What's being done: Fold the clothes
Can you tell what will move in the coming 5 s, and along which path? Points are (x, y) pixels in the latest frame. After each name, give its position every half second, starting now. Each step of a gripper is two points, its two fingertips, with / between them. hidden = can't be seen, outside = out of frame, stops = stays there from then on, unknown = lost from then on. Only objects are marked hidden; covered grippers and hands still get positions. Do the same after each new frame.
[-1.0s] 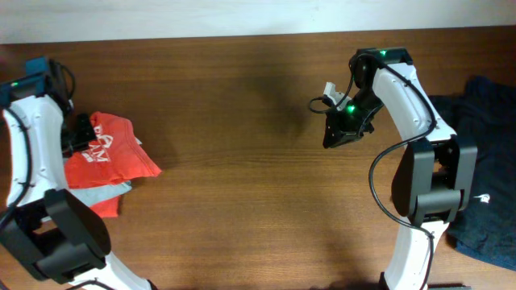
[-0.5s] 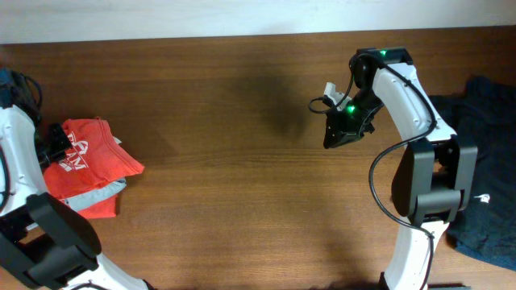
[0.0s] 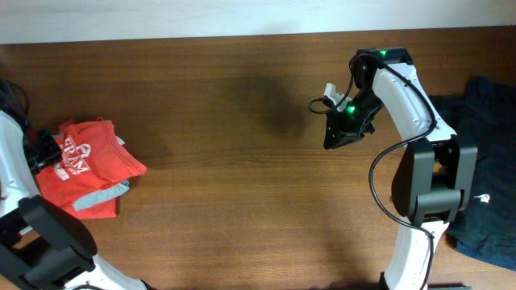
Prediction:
red printed T-shirt: (85, 161) (84, 162) (83, 162) (83, 162) (78, 161) (70, 161) stops
robot's left gripper: (33, 179)/(54, 168) (78, 142)/(81, 139) (105, 140)/(111, 136) (109, 149)/(111, 144) (106, 147)/(109, 138) (73, 107)/(101, 107) (154, 73)/(191, 86) (154, 86)/(194, 97) (142, 123)/(187, 136) (143, 177)/(187, 189) (144, 181)/(187, 193)
robot's right gripper: (326, 147)/(331, 147) (326, 147)/(332, 147) (327, 148)/(332, 147) (327, 148)/(332, 148) (327, 149)/(332, 149) (327, 148)/(332, 147) (343, 95)/(374, 97) (367, 88)/(406, 90) (376, 144)/(419, 145) (370, 163)/(412, 165) (361, 170)/(400, 174)

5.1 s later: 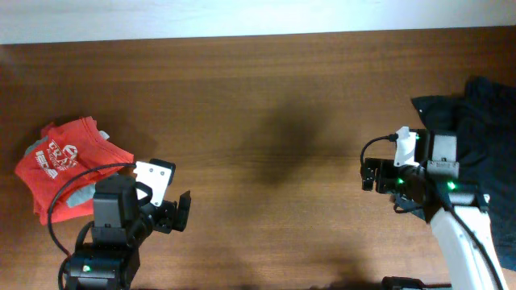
robot's right gripper: (363, 169)/(402, 172) (384, 161)/(431, 161) (370, 168)/(417, 162) (359, 177)/(402, 172) stops

